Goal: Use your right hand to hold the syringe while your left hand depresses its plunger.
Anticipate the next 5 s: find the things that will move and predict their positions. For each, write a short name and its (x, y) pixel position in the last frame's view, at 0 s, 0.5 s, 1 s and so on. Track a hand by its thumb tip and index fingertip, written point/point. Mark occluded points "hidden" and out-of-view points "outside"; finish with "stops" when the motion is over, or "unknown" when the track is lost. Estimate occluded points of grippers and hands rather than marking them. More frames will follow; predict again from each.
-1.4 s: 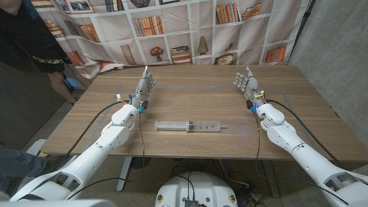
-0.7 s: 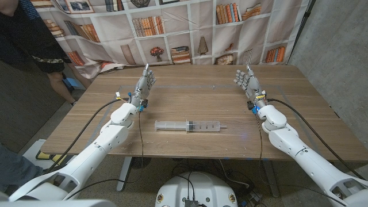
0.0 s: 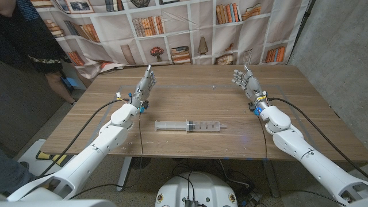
left robot hand: (150, 65)/(153, 72) (151, 65)/(154, 72) (152, 66)/(155, 73) (154, 66)/(156, 73) (158, 66)/(160, 72) (161, 66)/(163, 72) (162, 66)/(163, 72) (158, 67)/(161, 72) (155, 67)/(158, 72) stops
right robot hand: (245, 66)/(234, 71) (244, 66)/(233, 71) (242, 67)/(231, 72) (241, 69)/(231, 73) (241, 72)/(232, 75) (241, 76)/(232, 76) (236, 81)/(230, 79) (226, 88)/(224, 82) (216, 96)/(217, 86) (212, 102)/(214, 89) (209, 108)/(212, 91)

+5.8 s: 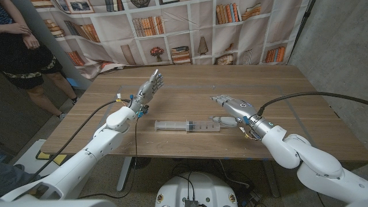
right robot hand: (209, 118)/(211, 98) (210, 124)/(210, 103) (211, 128)/(210, 106) (212, 132)/(209, 109) (212, 133)/(210, 112) (211, 135)/(208, 114) (209, 133)/(206, 115) (208, 133)/(206, 117) (207, 133)/(206, 118) stops

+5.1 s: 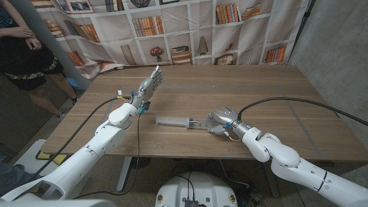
large clear plastic syringe: (190, 123) (191, 120) (192, 115) (195, 109) (197, 102) (198, 97) (199, 92) (200, 87) (201, 84) stops
left robot hand: (158, 66)/(161, 71) (157, 64)/(160, 70) (156, 63)/(159, 69) (155, 62)/(158, 67) (156, 59)/(159, 64) (158, 56)/(162, 61) (160, 53)/(164, 58) (161, 52)/(166, 57) (161, 52)/(167, 57) (166, 52)/(171, 57) (172, 51)/(177, 57)
right robot hand: (207, 130)/(206, 116) (207, 127)/(207, 113) (207, 123)/(209, 109) (209, 118)/(211, 105) (211, 113)/(213, 100) (211, 108)/(214, 95) (212, 103)/(214, 90) (213, 99)/(216, 87) (214, 96)/(218, 85) stops

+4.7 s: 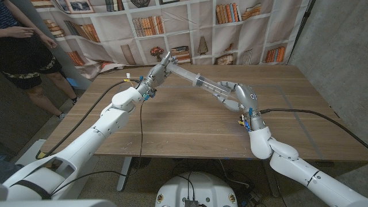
large clear plastic syringe: (201, 82) (201, 82) (201, 81) (201, 81) (201, 80) (202, 79) (203, 79) (204, 78) (205, 78) stops
left robot hand: (170, 52)/(174, 58) (173, 51)/(179, 57) (175, 51)/(182, 57) (178, 51)/(185, 57) (179, 50)/(186, 56) (182, 50)/(189, 56) (185, 49)/(191, 56) (188, 49)/(195, 56) (191, 49)/(198, 56) stops
right robot hand: (215, 95)/(218, 83) (214, 94)/(217, 83) (213, 93)/(216, 81) (210, 91)/(214, 80) (208, 90)/(212, 79) (208, 89)/(211, 78) (207, 88)/(210, 77) (207, 87)/(210, 75) (207, 86)/(211, 74) stops

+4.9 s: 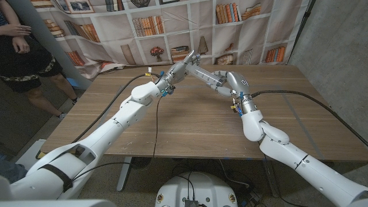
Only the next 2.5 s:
large clear plastic syringe: (208, 77) (210, 78) (212, 79) (216, 80) (220, 79) (221, 79)
left robot hand: (194, 50)/(200, 56) (188, 50)/(194, 56) (183, 51)/(188, 56) (176, 51)/(181, 55) (169, 50)/(173, 54) (166, 51)/(169, 55)
right robot hand: (209, 85)/(213, 73) (212, 85)/(216, 74) (214, 86)/(218, 75) (219, 87)/(223, 75) (224, 86)/(227, 74) (226, 86)/(229, 74)

